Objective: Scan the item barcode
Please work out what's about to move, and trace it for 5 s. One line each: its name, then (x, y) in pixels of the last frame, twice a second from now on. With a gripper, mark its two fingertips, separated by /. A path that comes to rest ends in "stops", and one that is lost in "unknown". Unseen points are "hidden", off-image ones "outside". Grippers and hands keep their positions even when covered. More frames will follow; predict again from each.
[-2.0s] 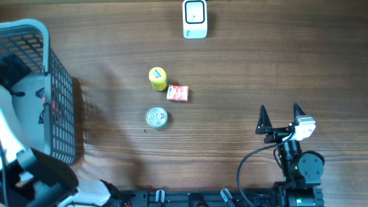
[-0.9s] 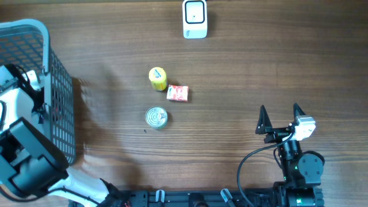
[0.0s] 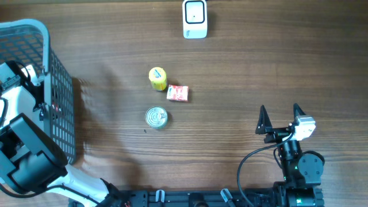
red and black snack packet: (49, 105) (41, 102) (16, 84) (47, 56) (140, 55) (170, 53) (182, 49) (189, 43) (190, 36) (189, 30) (188, 31)
robot's left gripper: (50, 97)/(51, 97) (48, 96)/(49, 96) outside (23, 33)/(24, 33) (154, 35)/(154, 35) (180, 47)/(180, 47) (188, 43)/(188, 43) (196, 30)/(196, 30) (194, 19)/(194, 19) (194, 21)/(193, 21) (190, 25)/(190, 24)

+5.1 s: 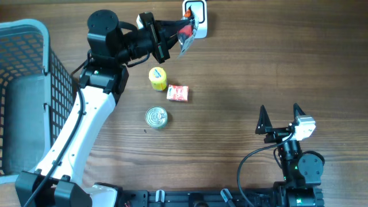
red and black snack packet: (187, 32) (187, 30) (184, 26) (189, 22) (182, 10) (184, 1) (188, 3) (197, 5) (213, 24) (226, 64) (234, 88)
robot's left gripper: (190, 24)/(190, 24) (189, 23)/(189, 23) (180, 10)/(180, 10) (181, 5)/(181, 5) outside outside outside outside (233, 11)/(233, 11) (235, 51)/(235, 51) (237, 81)/(248, 81)

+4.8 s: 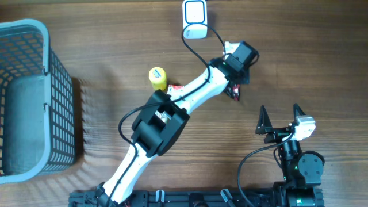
robot's left gripper: (241, 74)/(241, 74) (231, 80)/(257, 80) (197, 14)/(236, 16) (108, 0)/outside (111, 43)/(146, 37) (110, 74)/(144, 69) (112, 76)/(145, 71) (115, 79)/(148, 74) (117, 80)/(148, 74) (120, 80)/(151, 75) (122, 80)/(152, 73)
robot's right gripper: (262, 107)/(292, 104) (262, 107)/(292, 104) (261, 106)/(285, 107) (251, 91)/(277, 94) (238, 71)/(261, 75) (229, 83)/(254, 89) (233, 88)/(244, 92) (235, 84)/(240, 85) (236, 84)/(240, 85) (240, 71)/(243, 72) (239, 77)/(246, 81)

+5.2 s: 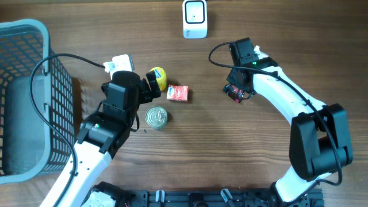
red and black snack packet: (236, 87) (237, 87) (239, 86) (242, 89) (246, 92) (249, 93) (250, 93) (262, 94) (286, 97) (345, 113) (355, 120)
robot's right gripper: (239, 79)/(246, 83) (239, 84)/(245, 87) (243, 82)/(243, 83) (243, 82)/(243, 83) (251, 75)/(252, 75) (275, 76)/(282, 80) (239, 80)/(261, 89) (247, 89)/(255, 92) (285, 93)/(292, 97) (355, 113)/(360, 120) (352, 96)/(366, 120)

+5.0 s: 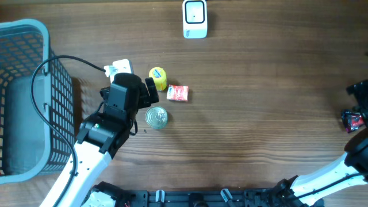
round tin can: (156, 118) (156, 118) (156, 118) hidden hidden hidden hidden (177, 112) (178, 111) stops
robot's left gripper: (120, 86)/(150, 80) (100, 83)/(131, 70) (122, 90)/(154, 90) (153, 111)/(173, 127) (156, 105)/(174, 123) (154, 110)/(171, 128) (158, 112)/(169, 123) (160, 113)/(176, 107) (174, 119)/(197, 106) (155, 101)/(184, 98) (90, 90)/(130, 89)
robot's right gripper: (352, 93)/(366, 118) (298, 56)/(323, 74) (243, 65)/(269, 80) (258, 71)/(285, 87) (258, 72)/(285, 88) (258, 73)/(285, 88) (258, 72)/(285, 88) (258, 72)/(285, 87) (258, 72)/(285, 87) (256, 74)/(283, 89) (204, 90)/(231, 93)

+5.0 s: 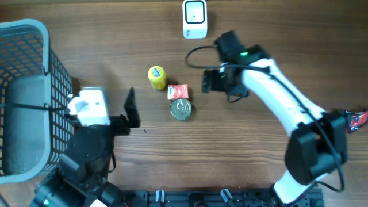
round tin can: (181, 109) (181, 109) (182, 109) (185, 109) (186, 108) (186, 108) (186, 109) (186, 109) (187, 109) (188, 109) (193, 105)
robot's left gripper: (90, 90)/(130, 89) (65, 93)/(108, 85) (63, 97)/(106, 90) (63, 98)/(106, 91) (63, 98)/(106, 91) (63, 99)/(106, 91) (63, 99)/(106, 92) (63, 99)/(107, 92) (64, 99)/(107, 92) (65, 104)/(107, 96) (73, 101)/(114, 95)
robot's right gripper: (204, 90)/(231, 93) (175, 102)/(202, 97) (163, 108)/(188, 102) (167, 109)/(193, 102) (167, 100)/(193, 91) (170, 106)/(195, 97) (172, 111)/(198, 107) (173, 109)/(194, 106) (176, 111)/(194, 109) (176, 111)/(194, 110) (183, 103)/(199, 111)

